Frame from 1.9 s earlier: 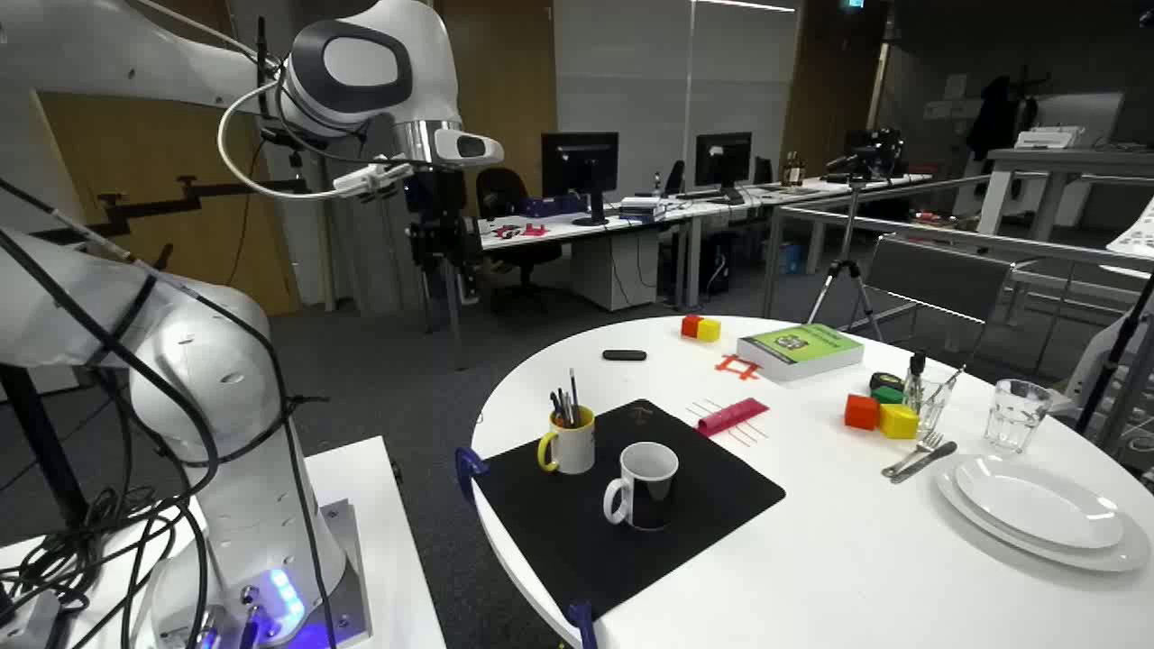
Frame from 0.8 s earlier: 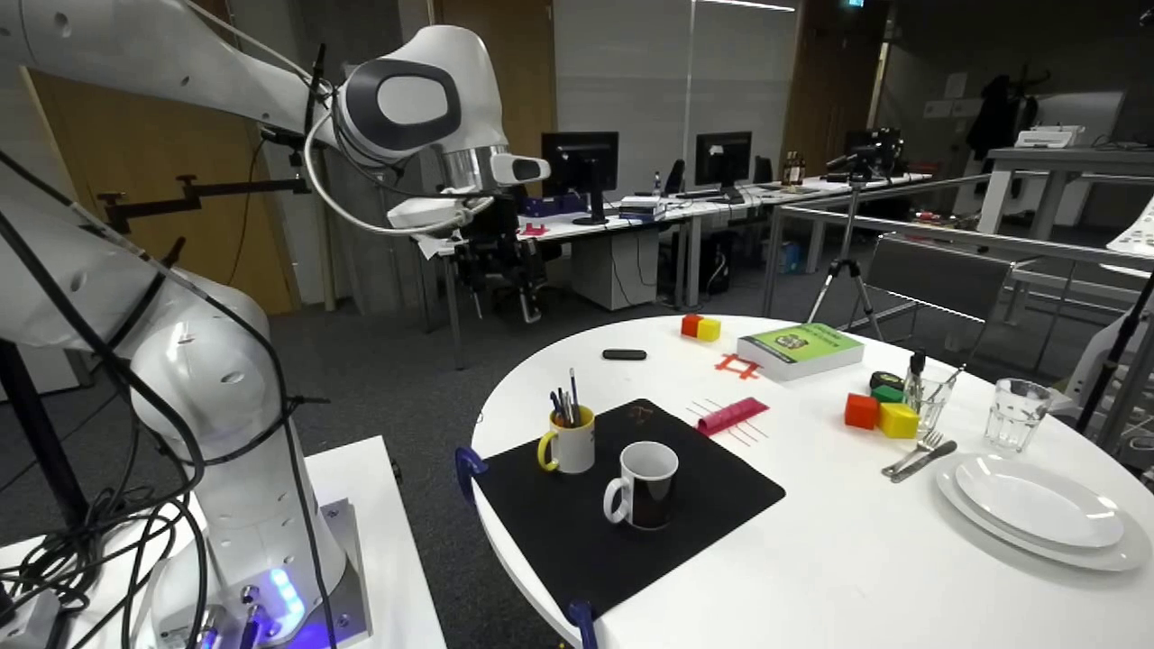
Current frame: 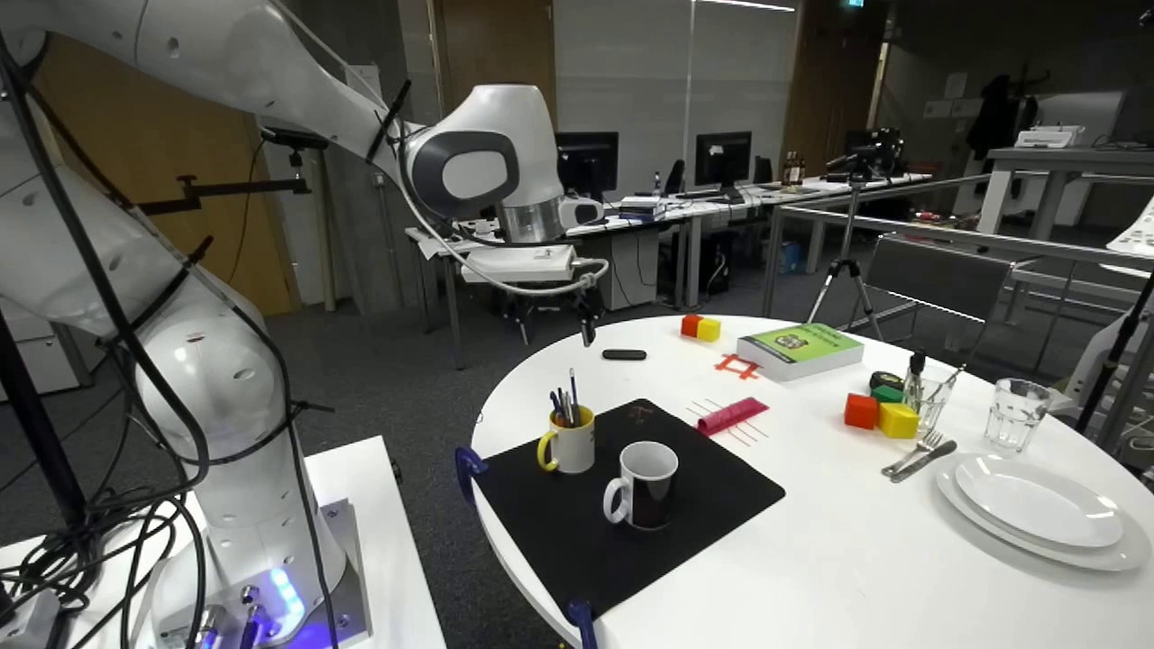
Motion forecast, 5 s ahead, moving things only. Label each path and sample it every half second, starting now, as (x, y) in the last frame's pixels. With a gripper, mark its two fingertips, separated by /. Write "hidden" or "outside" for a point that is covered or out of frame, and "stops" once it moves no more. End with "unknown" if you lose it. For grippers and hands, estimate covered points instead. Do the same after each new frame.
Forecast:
gripper: (589, 344)/(535, 343) (584, 352)/(530, 347) (599, 338)/(546, 339) (589, 336)/(537, 337) (585, 355)/(535, 356) (607, 367)/(558, 370) (609, 375)/(561, 376) (607, 368)/(561, 370) (597, 367)/(552, 371) (598, 375)/(554, 378) (599, 376)/(557, 378)

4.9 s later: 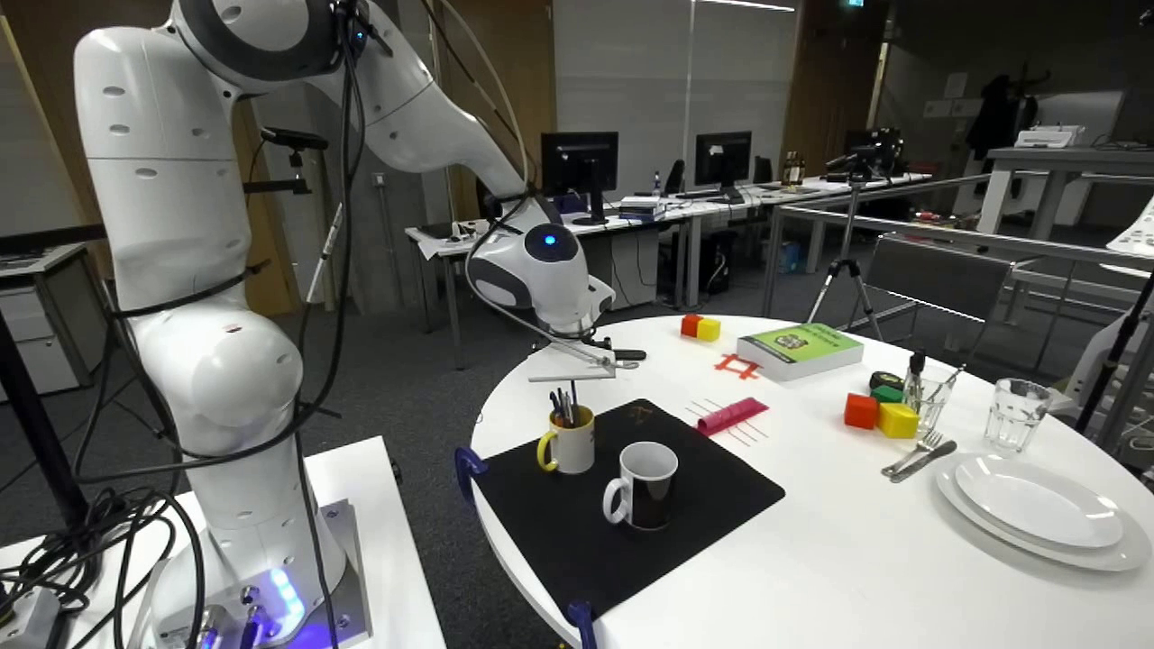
blue pen: (575, 409) (575, 409) (580, 408) (585, 403) (589, 376) (595, 341) (615, 340) (642, 358) (645, 373) (642, 387) (640, 406)
gripper: (599, 376)/(556, 378) (597, 379)/(562, 381) (586, 381)/(577, 382) (586, 375)/(583, 375) (590, 340)/(588, 341) (595, 295)/(593, 295) (617, 288)/(614, 288) (653, 298)/(650, 298) (667, 312)/(664, 312) (658, 318)/(655, 317) (659, 332)/(655, 332)

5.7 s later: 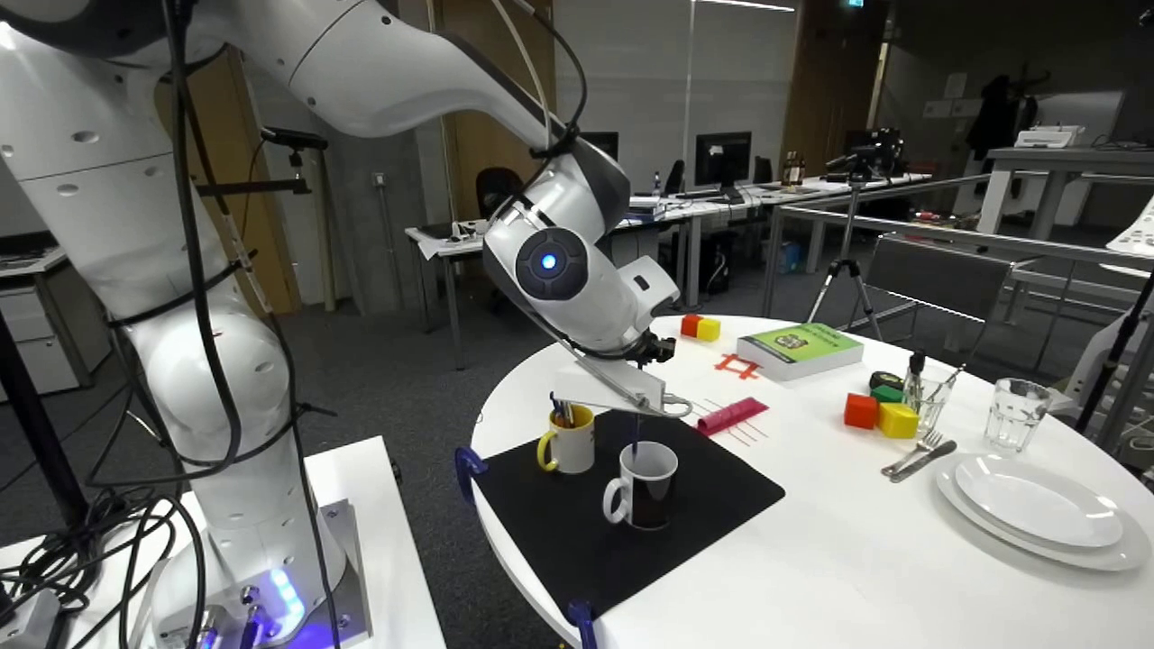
blue pen: (637, 434) (636, 460) (642, 466) (648, 464) (651, 459) stops
gripper: (648, 362)/(644, 362) (641, 384)/(638, 383) (652, 407)/(649, 407) (654, 413)/(649, 412) (672, 417)/(635, 415) (675, 390)/(622, 390) (631, 369)/(581, 371) (608, 372)/(560, 376) (622, 392)/(572, 395) (591, 402)/(543, 397) (589, 410)/(543, 404)

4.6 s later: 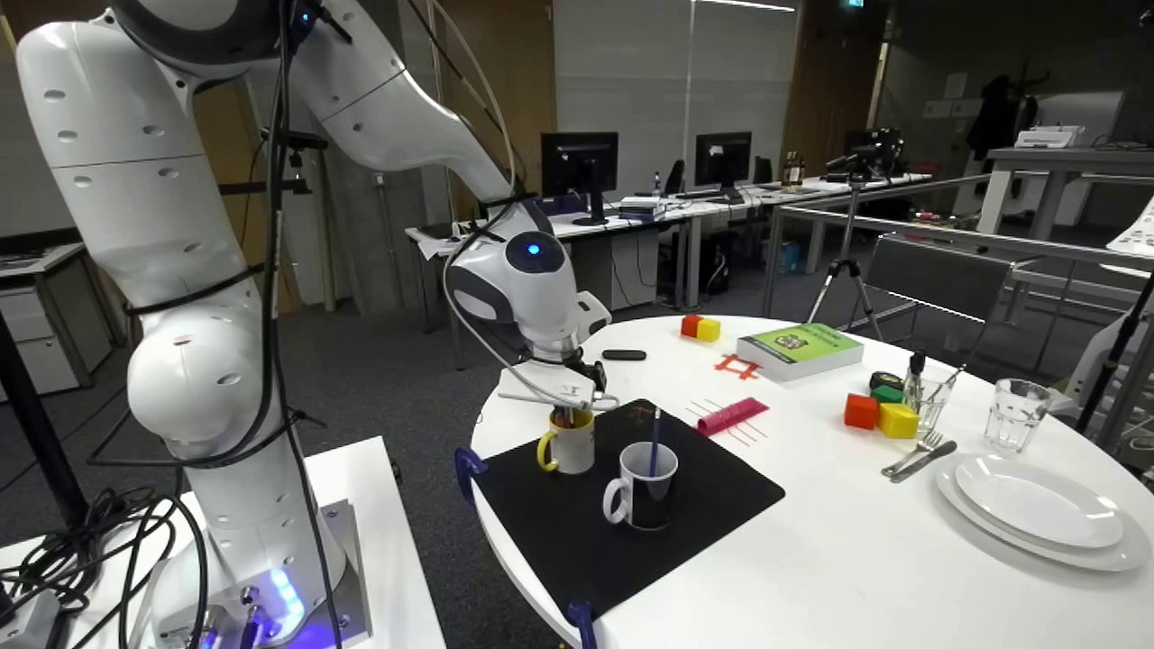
orange pen: (570, 422) (570, 422) (570, 422) (570, 422) (569, 422) (566, 424) (567, 400) (567, 376) (571, 358) (592, 385) (614, 420)
gripper: (590, 400)/(543, 394) (585, 415)/(539, 408) (585, 422)/(540, 414) (587, 415)/(548, 409) (568, 417)/(555, 414) (559, 415)/(556, 414) (564, 391)/(560, 390) (563, 348)/(559, 347) (567, 337)/(562, 336) (586, 361)/(581, 360) (608, 400)/(604, 399)

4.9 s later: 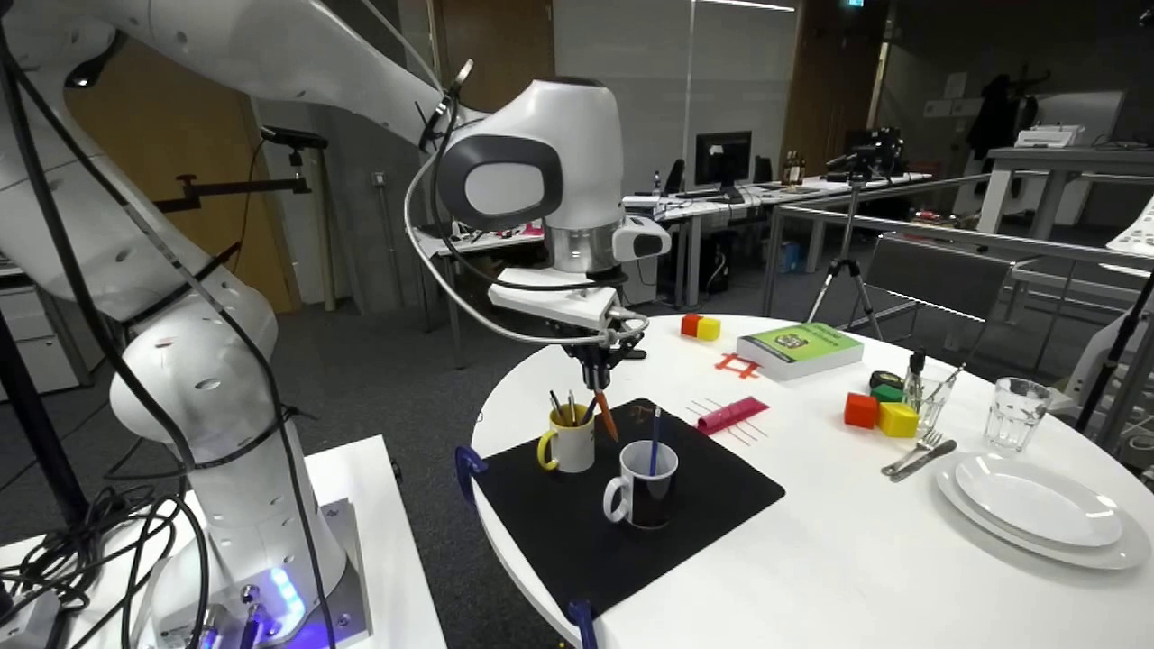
orange pen: (606, 413) (636, 439) (656, 450) (652, 455) (644, 472) stops
gripper: (602, 391)/(597, 389) (634, 417)/(629, 416) (651, 425)/(647, 424) (648, 429)/(643, 428) (640, 451)/(635, 450) (657, 452)/(622, 443) (661, 403)/(609, 397) (641, 366)/(592, 364) (633, 364)/(588, 359) (620, 368)/(581, 353) (609, 374)/(572, 359)

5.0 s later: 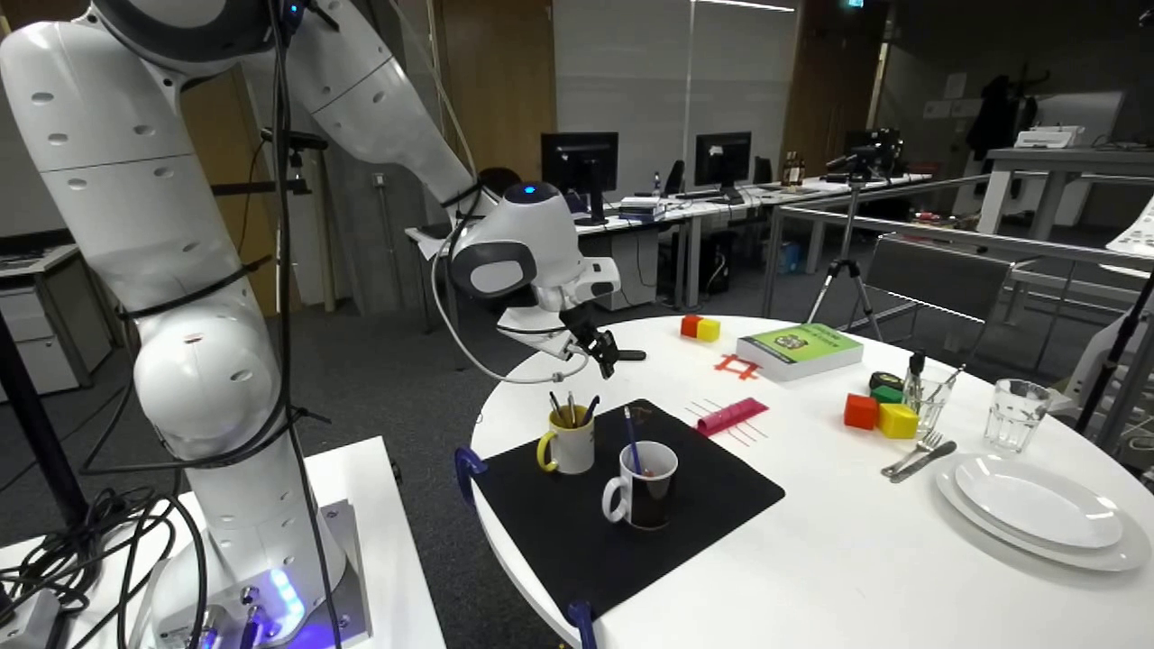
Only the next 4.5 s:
gripper: (609, 374)/(572, 359) (616, 386)/(582, 369) (621, 399)/(588, 382) (616, 401)/(584, 383) (612, 412)/(579, 394) (618, 410)/(585, 394) (621, 413)/(597, 403) (612, 414)/(609, 413) stops

